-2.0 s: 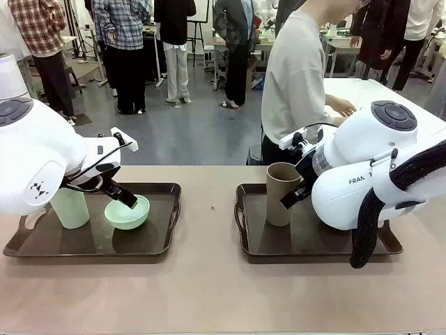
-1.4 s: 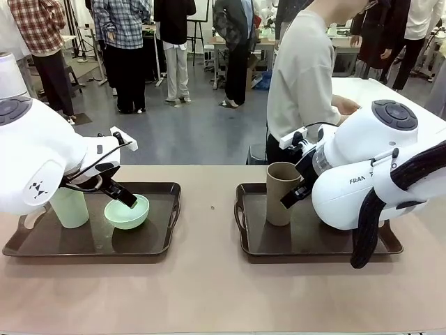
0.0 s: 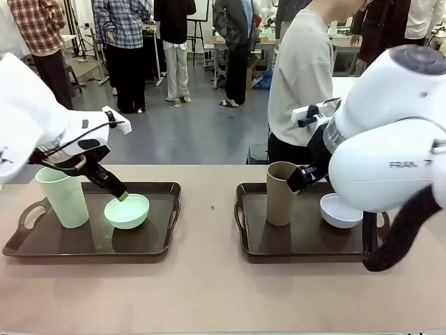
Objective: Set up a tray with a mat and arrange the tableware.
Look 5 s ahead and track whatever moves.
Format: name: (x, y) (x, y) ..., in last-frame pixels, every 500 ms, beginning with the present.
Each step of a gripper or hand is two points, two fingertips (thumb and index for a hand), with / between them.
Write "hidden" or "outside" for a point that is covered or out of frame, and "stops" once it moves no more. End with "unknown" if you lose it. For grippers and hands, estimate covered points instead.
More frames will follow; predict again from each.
beige cloth mat: hidden hidden (357, 126) (323, 126) (260, 122) (203, 121) (165, 125) (133, 135) (112, 141) stops
hand on the left: outside (376, 100)/(384, 104) (355, 113)/(357, 118) (307, 117)/(306, 124) (243, 109)/(240, 115) (191, 108)/(187, 110) (155, 110)/(151, 111) (118, 119)/(113, 119) (93, 126)/(86, 127) (92, 132)/(84, 133) (92, 130)/(84, 131)
hand on the right: outside (362, 97)/(372, 94) (352, 101)/(361, 102) (327, 112)/(334, 114) (275, 115)/(280, 119) (220, 117)/(220, 124) (183, 123)/(179, 131) (157, 131)/(157, 138) (143, 135)/(144, 141) stops
robot's left gripper: (122, 199)/(98, 183) (86, 218)/(58, 204) (90, 219)/(62, 204) (57, 184)/(35, 184) (9, 168)/outside outside outside stops
robot's right gripper: (327, 182)/(295, 193) (369, 209)/(324, 215) (366, 206)/(322, 212) (410, 188)/(369, 174) outside/(442, 153) outside outside stops

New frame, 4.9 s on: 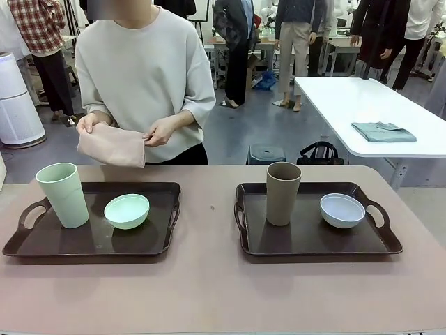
beige cloth mat: (111, 145) (119, 143) (127, 140) (122, 140) (131, 137) (139, 137) (144, 139) (147, 140) (145, 141) (147, 143) (150, 145)
hand on the left: (90, 131)/(82, 133) (99, 125)/(91, 127) (109, 119)/(101, 121) (119, 114)/(112, 118) (131, 112)/(125, 116) (141, 111)/(134, 115) (148, 110)/(140, 115) (152, 109)/(143, 114) (153, 109)/(143, 115) (151, 111)/(143, 117) (149, 116)/(144, 122)
hand on the right: (144, 136)/(145, 143) (149, 138)/(152, 145) (155, 140)/(158, 148) (147, 122)/(145, 130) (140, 108)/(136, 119) (142, 106)/(137, 117) (150, 110)/(142, 120) (154, 109)/(144, 120) (154, 107)/(144, 119) (152, 108)/(143, 120) (153, 115)/(145, 127)
robot's left gripper: outside outside outside outside outside outside outside outside outside outside/(21, 161) outside/(18, 162)
robot's right gripper: outside outside outside outside (403, 164)/(358, 136) (307, 147)/(261, 125) (295, 143)/(251, 123) (296, 147)/(251, 130) (249, 165)/(203, 157) (218, 166)/(179, 157) (215, 164)/(177, 156)

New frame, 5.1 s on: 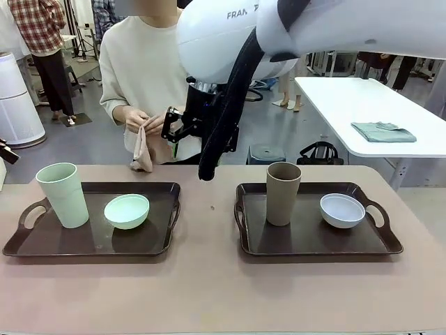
beige cloth mat: (151, 145) (152, 144) (151, 143) (147, 143) (163, 141) (153, 138) (152, 138) (153, 139) (151, 137) (147, 134) (144, 135)
hand on the left: (148, 117)/(144, 124) (148, 119)/(143, 125) (135, 117)/(131, 123) (113, 117)/(109, 123) (112, 102)/(109, 109) (127, 101)/(124, 107) (128, 103)/(124, 109) (129, 106)/(125, 113) (128, 100)/(123, 107) (126, 90)/(118, 95) (125, 93)/(118, 98)
robot's left gripper: outside/(18, 162) (9, 186)/(30, 167) (24, 192)/(44, 173) (31, 196)/(51, 178) (32, 197)/(51, 180) (43, 199)/(60, 183) (50, 205)/(68, 188) (56, 209)/(75, 192) (62, 213)/(83, 196) (76, 209)/(83, 203) (74, 209)/(84, 201)
robot's right gripper: (215, 164)/(176, 156) (186, 181)/(149, 178) (175, 194)/(139, 193) (167, 201)/(133, 202) (167, 201)/(133, 202) (164, 209)/(131, 210) (162, 209)/(130, 210) (161, 207)/(129, 208) (162, 208)/(130, 209) (152, 212)/(140, 213) (146, 212)/(144, 212)

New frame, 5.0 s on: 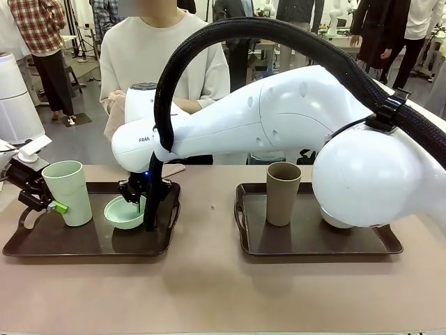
mint green cup: (68, 193) (67, 193) (42, 167) (22, 141) (20, 140) (20, 141) (19, 140) (19, 140) (19, 140) (19, 140) (24, 145)
mint green bowl: (127, 211) (123, 206) (113, 170) (112, 156) (110, 153) (109, 153) (109, 153) (109, 153) (109, 153) (109, 152) (112, 156)
beige cloth mat: (144, 135) (144, 137) (145, 143) (132, 114) (116, 136) (98, 176) (91, 209) (92, 228) (94, 226) (93, 227) (92, 230)
hand on the left: (125, 93)/(118, 98) (128, 101)/(123, 106) (117, 107)/(115, 114) (74, 60)/(77, 70) (50, 110)/(50, 119) (21, 176)/(18, 186) (11, 198)/(3, 210) (21, 192)/(9, 204) (50, 179)/(41, 181) outside outside
hand on the right: outside outside (171, 106)/(168, 115) (191, 69)/(187, 77) (179, 114)/(176, 121) (168, 176)/(162, 185) (168, 201)/(168, 212) (172, 199)/(181, 209) (178, 182)/(182, 190) (192, 171)/(195, 178) (208, 165)/(212, 172)
robot's left gripper: (74, 209)/(84, 201) (67, 211)/(84, 196) (44, 189)/(64, 172) (14, 160)/(39, 139) (21, 167)/(44, 148) stops
robot's right gripper: (146, 212)/(144, 212) (145, 207)/(144, 207) (141, 174)/(139, 174) (141, 156)/(139, 156) stops

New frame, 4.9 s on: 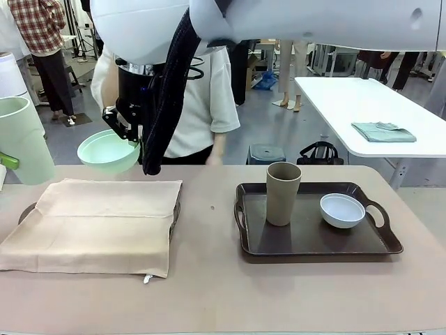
mint green cup: (19, 140) (42, 165) (52, 181) (54, 184) (59, 187) (67, 189) (73, 191) (75, 192) stops
mint green bowl: (109, 151) (123, 176) (128, 191) (130, 193) (129, 198) (129, 203) (130, 209) stops
hand on the left: outside (138, 27)/(141, 20) (141, 115)/(139, 119) (142, 137)/(138, 143) outside outside outside outside (301, 138)/(299, 145) (318, 137)/(318, 144) (347, 134)/(350, 141)
hand on the right: (208, 165)/(213, 172) (207, 164)/(211, 172) (209, 165)/(214, 172) (208, 165)/(214, 172) (210, 163)/(217, 170) (217, 161)/(223, 165) (232, 154)/(236, 157) (261, 148)/(265, 149) (289, 142)/(294, 141) (312, 135)/(318, 133) (331, 127)/(339, 125)
robot's left gripper: (20, 166)/(44, 146) (44, 188)/(64, 168) (56, 206)/(75, 187) (56, 207)/(75, 188) (60, 209)/(79, 190) (71, 211)/(88, 192) (77, 212)/(92, 193) (79, 215)/(94, 194) (76, 214)/(92, 194) (59, 214)/(76, 196) (28, 211)/(43, 194)
robot's right gripper: (140, 156)/(138, 156) (149, 177)/(147, 177) (153, 195)/(151, 195) (154, 194)/(152, 194) (151, 200)/(149, 200) (150, 205)/(149, 205) (151, 211)/(149, 211) (158, 211)/(141, 212) (156, 208)/(139, 208) (156, 190)/(129, 190) (172, 185)/(143, 186)

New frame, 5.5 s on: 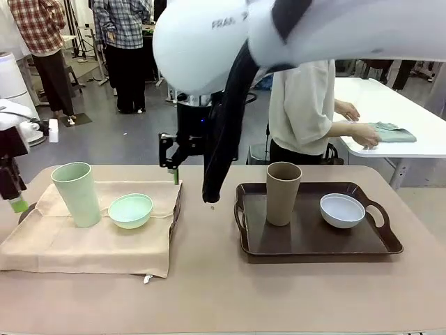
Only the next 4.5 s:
teal cloth mat: (383, 133) (382, 131) (381, 130) (367, 128) (353, 128) (335, 130) (313, 134) (291, 137) (294, 141) (300, 144)
hand on the left: (376, 132)/(381, 139) (379, 131)/(384, 137) (382, 130)/(387, 135) (362, 125)/(365, 133) (343, 119)/(346, 129) (320, 118)/(321, 128) (295, 120)/(292, 129) (269, 122)/(263, 131) (270, 126)/(264, 134) (275, 128)/(270, 136)
hand on the right: (351, 119)/(360, 117) (360, 118)/(369, 118) (369, 118)/(379, 120) (360, 115)/(369, 117) (351, 115)/(357, 115) (338, 118)/(344, 118) (323, 121)/(331, 123) (308, 124)/(318, 129) (316, 126)/(325, 132) (323, 128)/(332, 133)
robot's left gripper: (21, 210)/(22, 192) (71, 173)/(51, 162) (90, 160)/(61, 153) (89, 161)/(61, 154) (89, 161)/(61, 154) (92, 167)/(63, 164) (72, 159)/(42, 166) (61, 155)/(33, 165) (34, 136)/(10, 157) outside
robot's right gripper: (217, 178)/(176, 182) (265, 173)/(219, 173) (280, 176)/(234, 173) (278, 174)/(232, 172) (279, 174)/(232, 172) (310, 164)/(265, 158) (390, 147)/(347, 136) (434, 146)/(388, 130) outside/(438, 131) outside

